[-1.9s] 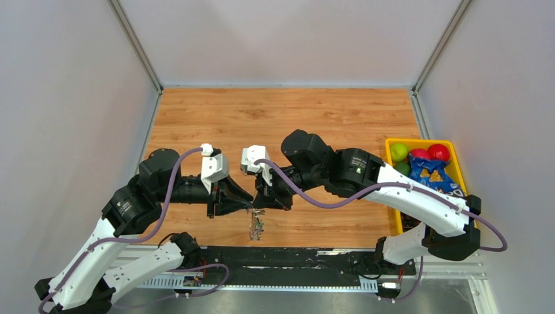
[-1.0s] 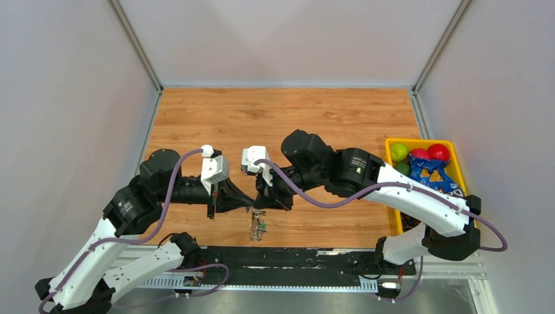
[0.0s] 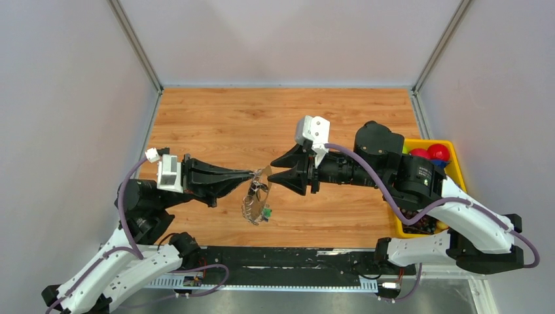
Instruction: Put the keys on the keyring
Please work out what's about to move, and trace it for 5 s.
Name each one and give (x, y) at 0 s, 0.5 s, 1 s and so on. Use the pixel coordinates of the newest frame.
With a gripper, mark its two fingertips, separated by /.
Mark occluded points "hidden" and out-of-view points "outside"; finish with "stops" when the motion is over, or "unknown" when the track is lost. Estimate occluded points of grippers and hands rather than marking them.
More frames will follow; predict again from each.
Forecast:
metal keyring with keys: (257, 196) (253, 185) (255, 188) (250, 191) (250, 188) (251, 187) (250, 185) (246, 184) (246, 184) (245, 187) (250, 193)
robot's left gripper: (252, 173)/(252, 173) (246, 164)/(246, 164) (246, 163)/(246, 163) (243, 163)/(243, 163) stops
robot's right gripper: (268, 177)/(271, 164) (264, 169)/(267, 158) (255, 164)/(258, 153) (252, 164)/(254, 154) (251, 164)/(253, 155) (252, 165)/(254, 156) (250, 165)/(251, 164) (248, 170)/(250, 164) (251, 168)/(253, 160) (244, 169)/(246, 162) (245, 166)/(245, 166)

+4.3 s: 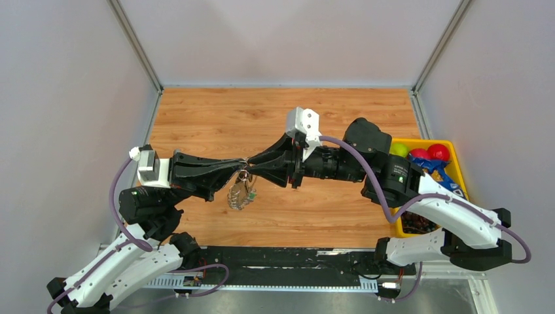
metal keyring with keys: (243, 185) (248, 190) (253, 196) (259, 209) (261, 216) (260, 217) (259, 216) (258, 212) (259, 209) (264, 213) (267, 213)
robot's left gripper: (243, 161)/(243, 161) (243, 160)/(243, 160) (248, 160)/(248, 166) (249, 177)/(250, 197) (258, 189)/(258, 202) (258, 194)/(258, 199) (261, 197)/(261, 197) (257, 193)/(257, 193) (257, 189)/(257, 189) (257, 202)/(257, 202) (260, 191)/(260, 191)
robot's right gripper: (246, 168)/(248, 161) (245, 168)/(245, 164) (249, 169)/(249, 169) (260, 194)/(260, 194) (263, 201)/(263, 201) (261, 200)/(261, 200) (262, 200)/(262, 200) (270, 197)/(271, 184) (265, 193)/(269, 172) (280, 212)/(280, 177) (283, 222)/(280, 186)

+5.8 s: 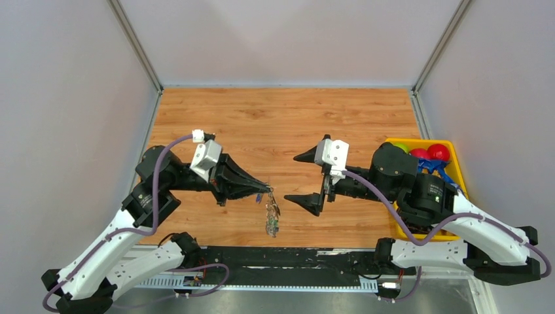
metal keyring with keys: (272, 213) (260, 229) (247, 241) (242, 247) (243, 249) (243, 249) (246, 240) (252, 209) (261, 178) (266, 178) (272, 177)
robot's left gripper: (268, 189)/(268, 189) (255, 216)/(255, 216) (245, 231)/(245, 231) (237, 239)/(237, 239) (239, 239)/(239, 239) (237, 239)/(237, 239) (243, 215)/(235, 237) (234, 179)/(238, 209) (223, 167)/(235, 192) (233, 171)/(245, 194) (234, 173)/(246, 196)
robot's right gripper: (284, 196)/(293, 159) (291, 221)/(288, 182) (281, 232)/(271, 194) (265, 238)/(250, 205) (261, 233)/(257, 227) (258, 236)/(258, 236) (262, 233)/(262, 233) (262, 205)/(262, 205) (275, 165)/(275, 165) (287, 158)/(287, 158) (299, 156)/(299, 156)

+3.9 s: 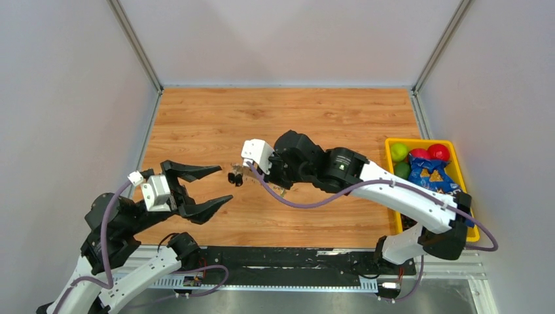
metal keyring with keys: (260, 179) (265, 178) (271, 177) (281, 171) (282, 174) (274, 172) (265, 170) (270, 171) (276, 172) stops
robot's left gripper: (221, 167)/(233, 194) (231, 170)/(243, 193) (235, 172)/(246, 195) (234, 173)/(246, 196) (234, 173)/(246, 196) (233, 172)/(245, 195) (230, 171)/(243, 192) (230, 171)/(243, 192) (229, 170)/(242, 191) (227, 168)/(242, 188) (228, 162)/(247, 184)
robot's right gripper: (268, 174)/(268, 174) (287, 155)/(287, 155) (296, 158)/(296, 158) (286, 161)/(286, 161) (285, 167)/(285, 167) (284, 168)/(284, 168) (270, 163)/(270, 163) (273, 168)/(273, 168) (284, 164)/(288, 164) (288, 153)/(304, 152) (323, 116)/(350, 115)

